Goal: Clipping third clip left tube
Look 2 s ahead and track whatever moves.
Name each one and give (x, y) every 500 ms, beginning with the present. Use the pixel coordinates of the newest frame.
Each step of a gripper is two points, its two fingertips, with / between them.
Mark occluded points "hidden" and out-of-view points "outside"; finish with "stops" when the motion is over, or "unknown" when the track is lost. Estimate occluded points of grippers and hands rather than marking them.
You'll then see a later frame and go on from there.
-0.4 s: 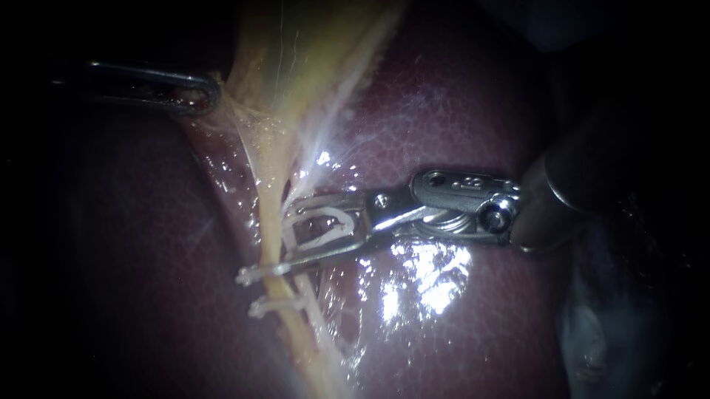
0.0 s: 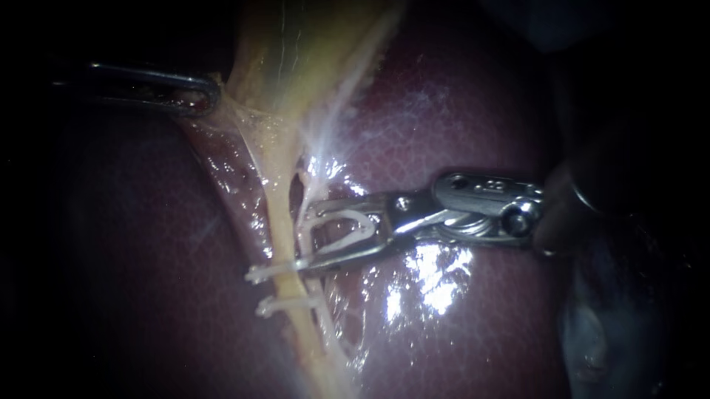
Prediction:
white surgical clip: (341, 232) (384, 225) (356, 225) (326, 225) (292, 225)
right gripper: (309, 207)/(300, 273) (348, 202)/(348, 264) (323, 204)/(317, 258) (293, 206)/(286, 253) (257, 208)/(254, 251)

